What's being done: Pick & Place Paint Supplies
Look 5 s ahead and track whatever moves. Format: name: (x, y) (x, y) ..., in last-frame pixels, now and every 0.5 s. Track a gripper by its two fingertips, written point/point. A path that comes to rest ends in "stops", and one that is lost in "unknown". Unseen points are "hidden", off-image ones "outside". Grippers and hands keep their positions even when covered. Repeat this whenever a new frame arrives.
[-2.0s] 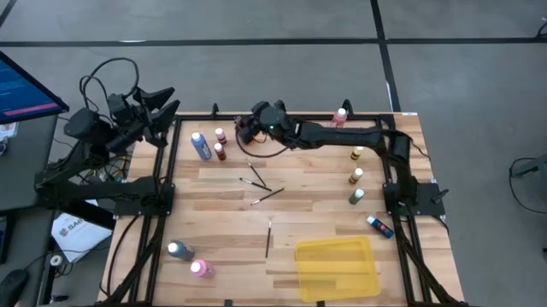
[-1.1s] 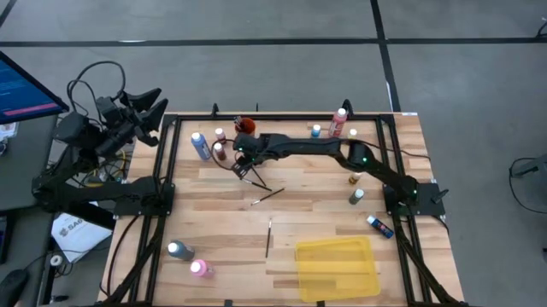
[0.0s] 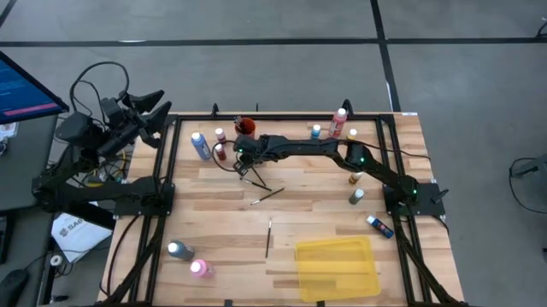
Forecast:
thin black paintbrush: (256, 174) (256, 174) (256, 173) (257, 174) (257, 170) (246, 148) (238, 136) (232, 139) stops
robot's left gripper: (165, 92)/(172, 102) (167, 93)/(174, 104) (170, 96)/(177, 107) (170, 97)/(177, 107) (170, 97)/(177, 107) (170, 97)/(177, 107) (170, 97)/(177, 107) (199, 118)/(206, 127) (221, 129)/(229, 136) (216, 134)/(222, 144) (220, 142)/(224, 153)
robot's right gripper: (245, 158)/(249, 153) (242, 156)/(247, 152) (241, 162)/(246, 158) (248, 160)/(249, 160) (243, 153)/(243, 153) (231, 136)/(231, 136) (236, 108)/(236, 108) (257, 120)/(257, 119) (292, 129)/(296, 126) (296, 141)/(299, 138) (298, 150)/(301, 147)

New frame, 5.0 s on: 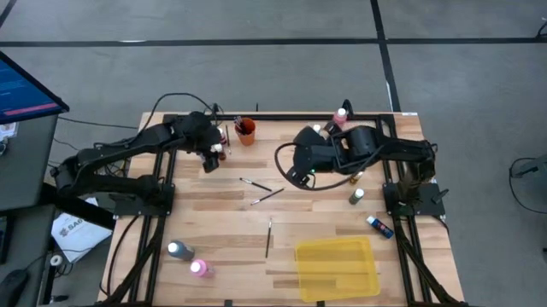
small red-brown paint bottle: (220, 152) (220, 152) (220, 152) (220, 152) (220, 152) (220, 152) (220, 152) (220, 151) (222, 152) (235, 160) (247, 167)
robot's left gripper: (220, 142)/(224, 153) (218, 144)/(223, 155) (219, 145)/(222, 153) (223, 149)/(223, 149) (222, 147)/(224, 150) (221, 144)/(224, 154) (219, 143)/(224, 153) (218, 138)/(223, 148) (219, 143)/(224, 153) (222, 146)/(224, 150) (242, 155)/(244, 159)
robot's right gripper: (298, 150)/(301, 147) (299, 155)/(302, 151) (299, 155)/(302, 151) (299, 155)/(302, 151) (299, 160)/(301, 156) (299, 164)/(301, 160) stops

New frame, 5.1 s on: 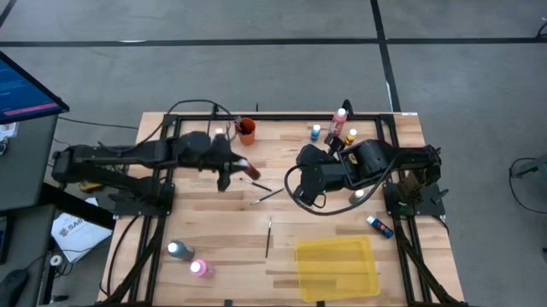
small red-brown paint bottle: (250, 169) (289, 190) (319, 210) (327, 235) (324, 243) (313, 242) hidden hidden (303, 235) stops
yellow plastic tray: (337, 269) (337, 269) (337, 269) (337, 269) (335, 262) (335, 260) stops
robot's left gripper: (247, 162)/(248, 167) (285, 183)/(286, 188) (319, 203)/(319, 209) (329, 229)/(328, 235) (325, 237)/(324, 243) (315, 238)/(314, 243) (308, 234)/(307, 239) (305, 234)/(304, 239) (305, 227)/(302, 241) (287, 173)/(288, 190) (226, 125)/(234, 136)
robot's right gripper: (299, 166)/(302, 162) (319, 160)/(321, 155) (328, 161)/(330, 157) (325, 163)/(328, 159) (325, 164)/(328, 160) (322, 166)/(325, 161) stops

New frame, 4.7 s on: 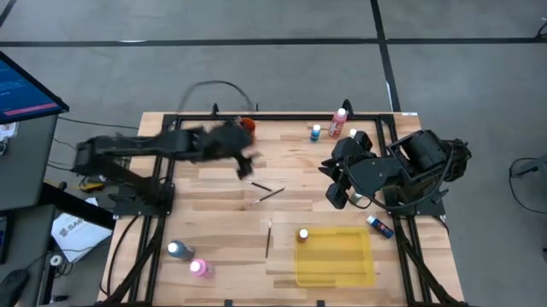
small magenta paint bottle: hidden (220, 136) (220, 136) (220, 136) (220, 136) (220, 136) (221, 136) (230, 154) (246, 184) (269, 220) (294, 236)
robot's left gripper: (255, 139)/(260, 154) (222, 123)/(230, 134) (221, 125)/(229, 135) (223, 127)/(229, 134) (221, 125)/(228, 134) (217, 128)/(226, 139) (220, 131)/(223, 135) (221, 134)/(224, 138) (239, 173)/(240, 177) (263, 213)/(264, 219) (294, 232)/(295, 237)
robot's right gripper: (319, 168)/(322, 164) (319, 164)/(321, 160) (318, 159)/(321, 155) (319, 159)/(321, 154) (319, 159)/(321, 154) (319, 159)/(321, 154) (319, 159)/(321, 154) (319, 159)/(321, 154) (318, 159)/(320, 154) stops

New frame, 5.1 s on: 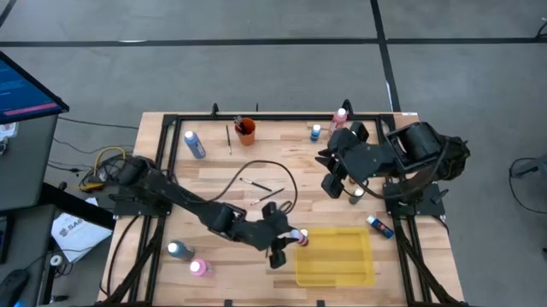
robot's left gripper: (296, 234)/(298, 239) (297, 239)/(298, 244) (297, 240)/(298, 245) (296, 238)/(298, 243) (297, 237)/(299, 244) (297, 235)/(300, 243) (295, 232)/(297, 241) (227, 162)/(232, 170) (202, 165)/(206, 171) (195, 141)/(203, 149) (194, 133)/(205, 138)
robot's right gripper: (316, 158)/(318, 153) (316, 163)/(318, 159) (315, 163)/(318, 159) (315, 163)/(318, 159) (315, 163)/(318, 159) (315, 163)/(318, 159) (316, 163)/(318, 159) (316, 163)/(318, 159) (312, 149)/(315, 145) (300, 137)/(303, 134) (309, 117)/(312, 114)

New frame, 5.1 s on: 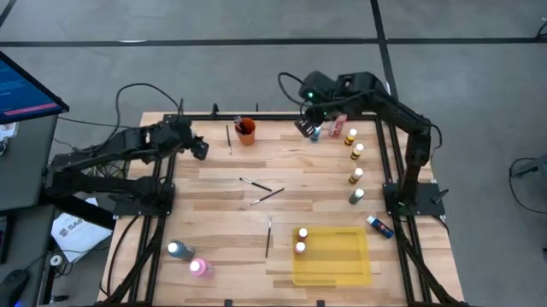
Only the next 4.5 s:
small turquoise paint bottle: (315, 133) (315, 133) (315, 133) (315, 133) (315, 133) (315, 132) (314, 132) (314, 137) (318, 178) (322, 219)
robot's left gripper: (192, 131)/(203, 137) (180, 126)/(192, 131) stops
robot's right gripper: (310, 114)/(314, 111) (310, 109)/(319, 101) (309, 121)/(316, 114) (322, 143)/(330, 137) (313, 137)/(320, 131) (310, 134)/(318, 129) (310, 131)/(317, 126) (312, 129)/(316, 126) (312, 138)/(316, 135) (326, 205)/(331, 202)

